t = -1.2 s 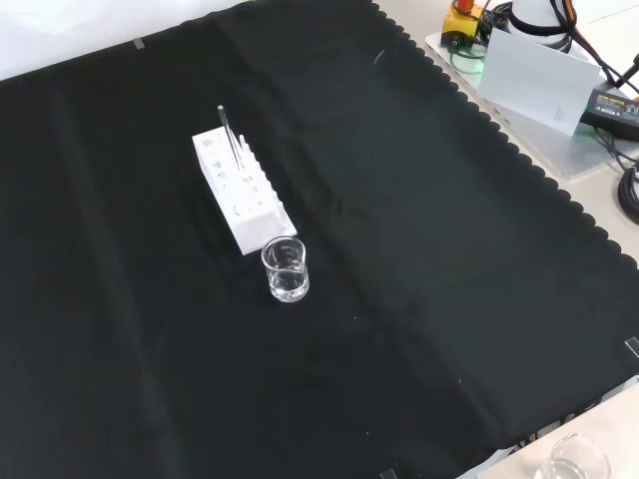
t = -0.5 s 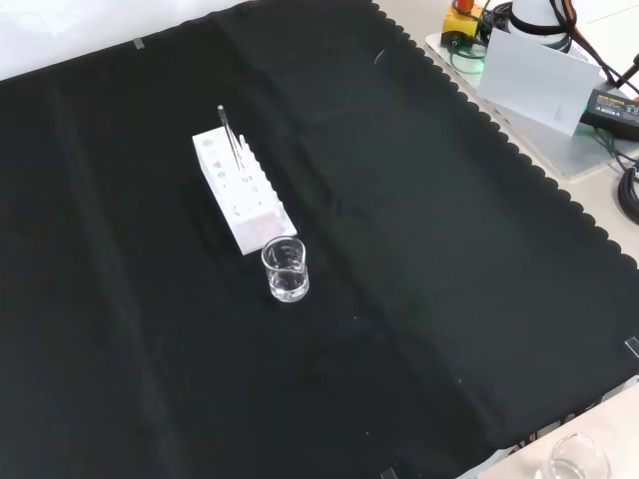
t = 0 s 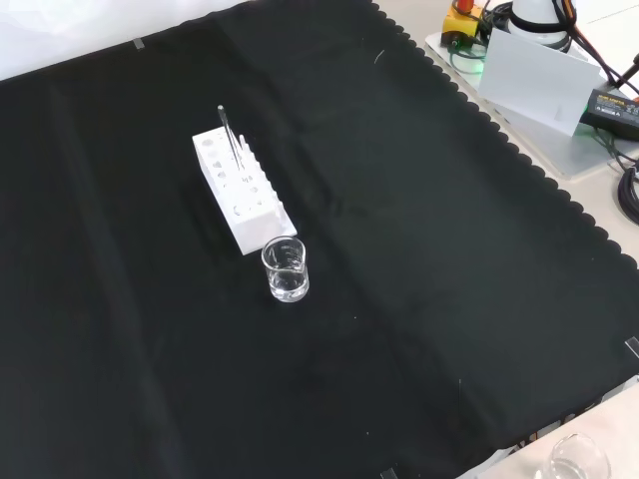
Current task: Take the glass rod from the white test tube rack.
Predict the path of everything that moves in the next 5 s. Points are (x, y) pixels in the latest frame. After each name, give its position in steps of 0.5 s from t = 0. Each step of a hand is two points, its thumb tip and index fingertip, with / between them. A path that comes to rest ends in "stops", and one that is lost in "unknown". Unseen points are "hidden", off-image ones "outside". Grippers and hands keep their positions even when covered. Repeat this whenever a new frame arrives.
white and black robot hand: outside outside outside outside outside outside outside outside (244, 54)/(184, 50) (238, 67)/(180, 64) (241, 100)/(186, 99)

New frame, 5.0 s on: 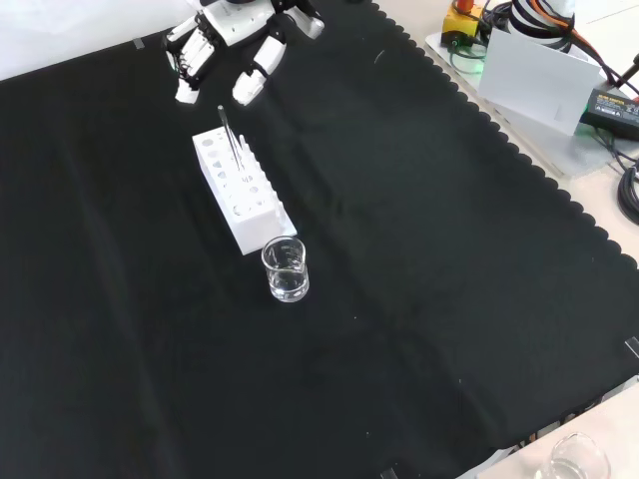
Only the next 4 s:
glass rod: (236, 153) (236, 153) (236, 153) (236, 153) (237, 153) (239, 151) (237, 141) (239, 113) (249, 70)
white and black robot hand: (241, 100)/(186, 99) (244, 112)/(196, 114) (241, 116)/(202, 121) (237, 118)/(207, 124) (237, 119)/(218, 124) (241, 117)/(227, 120) (244, 105)/(229, 104) (254, 69)/(237, 65) (276, 13)/(257, 8)

